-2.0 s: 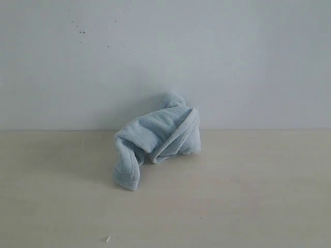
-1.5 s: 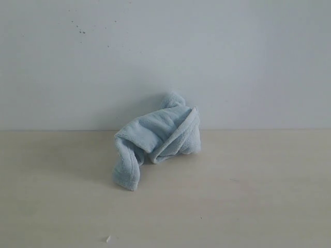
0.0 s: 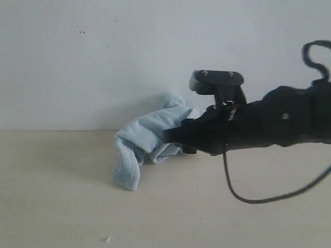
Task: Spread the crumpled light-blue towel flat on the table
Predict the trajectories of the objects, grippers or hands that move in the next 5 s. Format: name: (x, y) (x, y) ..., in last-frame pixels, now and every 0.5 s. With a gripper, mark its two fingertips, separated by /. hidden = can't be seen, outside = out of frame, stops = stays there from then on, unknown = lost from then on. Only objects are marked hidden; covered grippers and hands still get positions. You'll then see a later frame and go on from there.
light-blue towel: (157, 137) (157, 137) (158, 137) (159, 136) (159, 137) (159, 137) (158, 139) (158, 152) (215, 204) (142, 206) (145, 214)
robot's right gripper: (173, 140)/(198, 138) (150, 142)/(171, 143) (142, 147)/(162, 147) (166, 144)/(173, 145) (165, 139)/(166, 139) (160, 130)/(177, 127) (167, 132)/(167, 132) (188, 143)/(189, 143) (218, 161)/(218, 161) (204, 141)/(205, 141) (178, 161)/(178, 161)

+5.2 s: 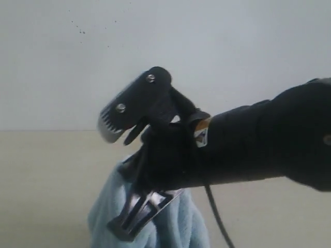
light-blue towel: (146, 217) (113, 226) (109, 230) (103, 228) (102, 227) (102, 226) (102, 226) hidden hidden (90, 241) (82, 238)
robot's right gripper: (123, 172)/(124, 171) (87, 216)/(88, 215) (86, 238)/(108, 198) (158, 238)/(167, 196) outside/(154, 218) outside/(139, 242) outside (130, 216)/(131, 214) outside outside outside

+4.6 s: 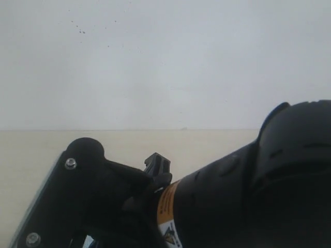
light-blue towel: (90, 241) (80, 238) (83, 230) (79, 220) (77, 216) (79, 216) (81, 218) (81, 217) (81, 217) (93, 208) (101, 203)
robot's left gripper: outside outside outside outside outside outside outside outside outside outside/(1, 163) (65, 180)/(85, 211)
robot's right gripper: outside (74, 245)/(75, 243) (42, 209)/(43, 207) (56, 169)/(57, 167) (48, 163)/(49, 161) (47, 160)/(48, 159) (53, 166)/(54, 165) (52, 165)/(53, 163) (52, 164)/(54, 162) (87, 126)/(88, 125) (90, 121)/(91, 120)

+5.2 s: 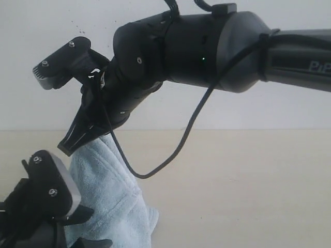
light-blue towel: (101, 203) (99, 202) (100, 197) (116, 191) (134, 203) (134, 203) (132, 202) (130, 202) (129, 199) (128, 197) (118, 194)
robot's left gripper: (90, 214)/(107, 246) (98, 215)/(101, 220) (96, 194)/(98, 197) (10, 144)/(13, 146) outside (80, 200)/(100, 228) (111, 166)/(133, 189) (99, 159)/(121, 179) (88, 148)/(110, 164) (100, 159)/(106, 163) (82, 129)/(85, 130)
robot's right gripper: (91, 126)/(92, 125) (91, 126)/(92, 125) (83, 115)/(85, 115) (149, 109)/(150, 108) (156, 121)/(157, 120) (153, 123)/(154, 122) (146, 120)/(147, 120) (145, 120)/(146, 119) (143, 120)/(144, 119) (140, 121)/(140, 120) (141, 117)/(141, 116)

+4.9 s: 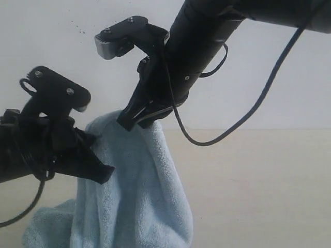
light-blue towel: (124, 194) (95, 193) (67, 192) (43, 184) (77, 178) (91, 191) (96, 196) (103, 196) (129, 185) (178, 172) (211, 173)
robot's left gripper: (88, 138)/(91, 139) (18, 92)/(22, 94) outside outside (68, 80)/(71, 82) (81, 99)/(84, 101) (108, 119)/(110, 121) (122, 122)/(124, 124) (115, 113)/(118, 115) (88, 106)/(115, 127) (79, 193)/(98, 217)
robot's right gripper: (140, 121)/(141, 120) (142, 156)/(162, 134) (136, 183)/(150, 162) (111, 208)/(126, 187) (116, 191)/(129, 168) (133, 150)/(146, 133) (117, 141)/(130, 123) (119, 131)/(129, 117) (124, 119)/(125, 118) (259, 65)/(260, 65) (279, 72)/(280, 72)

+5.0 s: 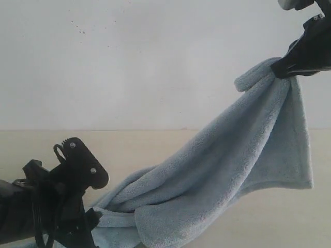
light-blue towel: (211, 173) (210, 172) (209, 172) (212, 171) (215, 170) (217, 170) (217, 175) (214, 176) (210, 177) (208, 176) (205, 176)
robot's left gripper: (79, 193)/(98, 217) (70, 189)/(87, 212) (72, 196)/(88, 220) (66, 202)/(80, 227) (77, 222)/(78, 224) outside outside (2, 200)/(21, 220) outside/(27, 243) (50, 219)/(77, 216) outside
robot's right gripper: (279, 72)/(280, 72) (271, 69)/(272, 69) (270, 69)/(271, 69) (266, 69)/(267, 68) (263, 69)/(263, 69) (262, 69)/(263, 69) (261, 71)/(262, 70) (258, 70)/(259, 70) (256, 70)/(257, 70) (254, 68)/(255, 68) (250, 67)/(251, 67)

